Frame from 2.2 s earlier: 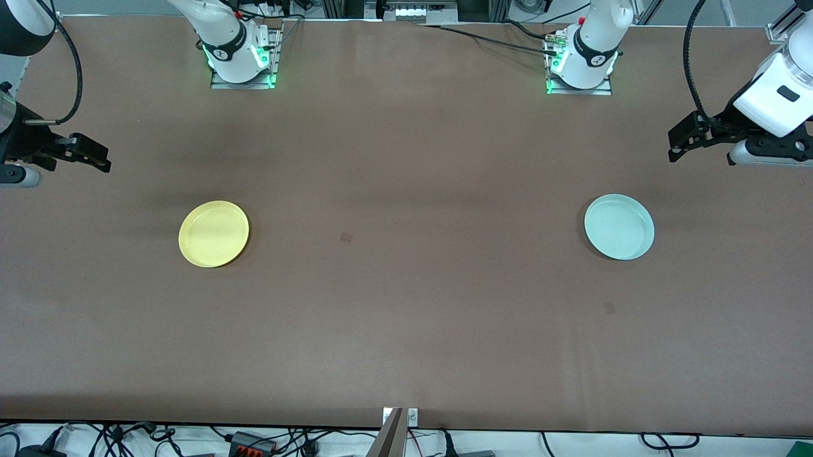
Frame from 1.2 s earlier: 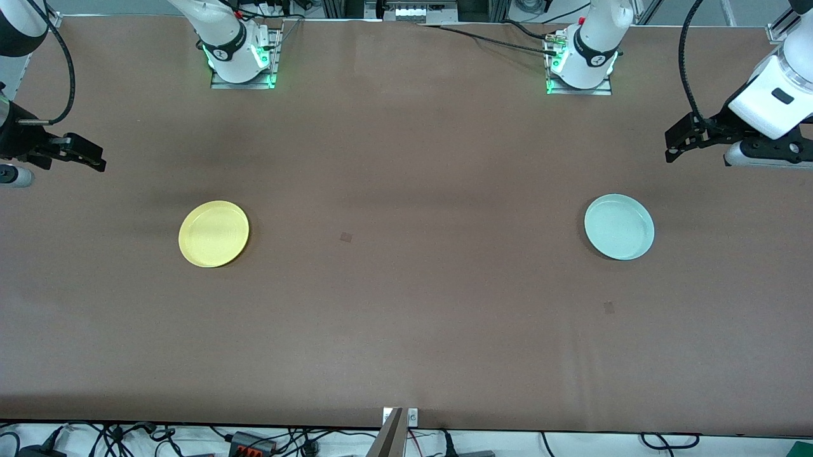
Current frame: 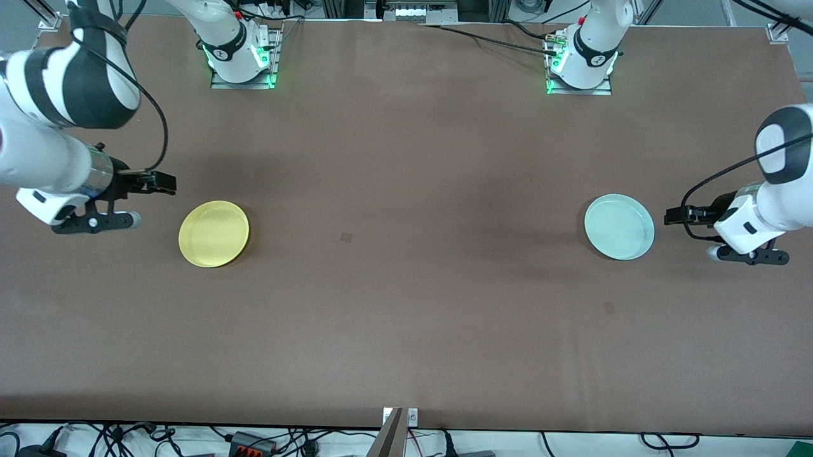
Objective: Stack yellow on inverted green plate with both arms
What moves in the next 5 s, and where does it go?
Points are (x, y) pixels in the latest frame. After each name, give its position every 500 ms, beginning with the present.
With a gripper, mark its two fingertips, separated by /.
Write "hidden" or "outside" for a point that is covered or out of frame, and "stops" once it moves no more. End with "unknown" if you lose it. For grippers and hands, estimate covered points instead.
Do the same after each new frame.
yellow plate: (213, 234) (213, 234) (213, 234) (213, 234) (213, 234) (213, 233) (213, 231) (213, 229) (200, 229) (187, 231) (197, 232)
pale green plate: (619, 227) (619, 227) (619, 227) (618, 229) (617, 236) (607, 242) (571, 232) (535, 223) (498, 212) (477, 211) (465, 214)
robot's left gripper: (667, 221)/(706, 224) (656, 232)/(687, 240) (637, 228)/(661, 240) (644, 235)/(652, 240) (648, 249)/(649, 250) (649, 258)/(650, 258) (622, 252)/(623, 252) (563, 220)/(564, 220) (508, 194)/(508, 193) (484, 190)/(485, 189) (463, 200)/(472, 194)
robot's right gripper: (126, 195)/(170, 191) (160, 216)/(200, 211) (145, 221)/(182, 220) (152, 224)/(185, 225) (160, 225)/(193, 226) (171, 223)/(191, 224) (180, 223)/(186, 223) (181, 225)/(182, 225) (159, 227)/(160, 227) (145, 229)/(146, 229) (158, 230)/(159, 230)

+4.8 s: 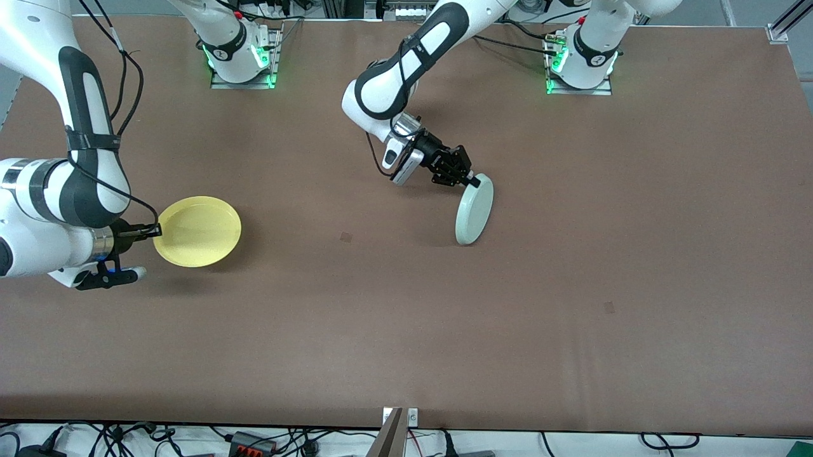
yellow plate: (197, 231) (198, 232) (203, 232) (206, 230) (237, 230) (270, 230) (302, 230) (392, 243) (445, 245) (459, 241) (463, 234)
pale green plate: (474, 209) (451, 222) (441, 230) (443, 231) (448, 235) (453, 239) (457, 242) (457, 242) hidden (457, 242) (457, 242)
robot's left gripper: (477, 188)/(479, 186) (434, 210)/(458, 201) (416, 224)/(449, 213) (413, 226)/(444, 218) (416, 233)/(449, 225) (429, 239)/(464, 234) (508, 241)/(549, 240) (578, 216)/(625, 220) (651, 183)/(702, 192) (662, 161)/(715, 170) (672, 163)/(724, 171)
robot's right gripper: (156, 230)/(157, 230) (158, 230)/(159, 230) (163, 230)/(164, 230) (167, 228)/(168, 228) (167, 226)/(168, 226) (175, 227)/(176, 227) (262, 224)/(263, 224) (360, 230)/(361, 230) (417, 228)/(418, 228) (431, 222)/(432, 222) (435, 213)/(436, 213)

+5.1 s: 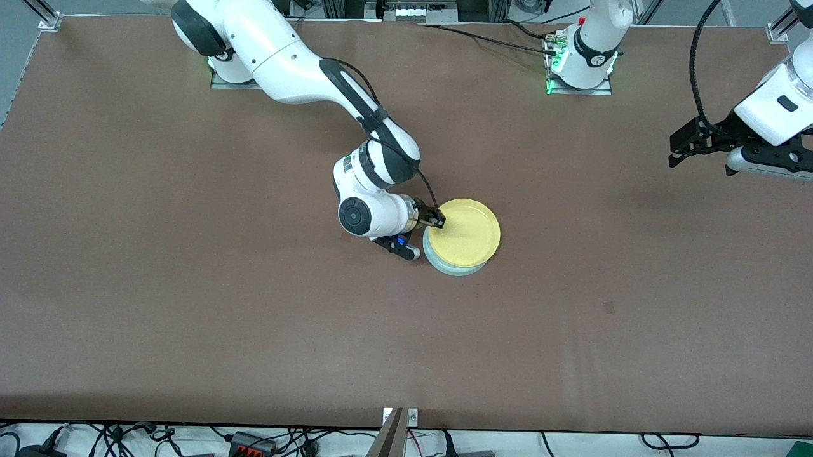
robot's right gripper: (433, 211)/(437, 213) (393, 213)/(421, 222) (292, 238)/(330, 247) (177, 259)/(220, 270) (52, 235)/(103, 241) (22, 199)/(74, 202) (45, 189)/(94, 192) (52, 177)/(101, 179) stops

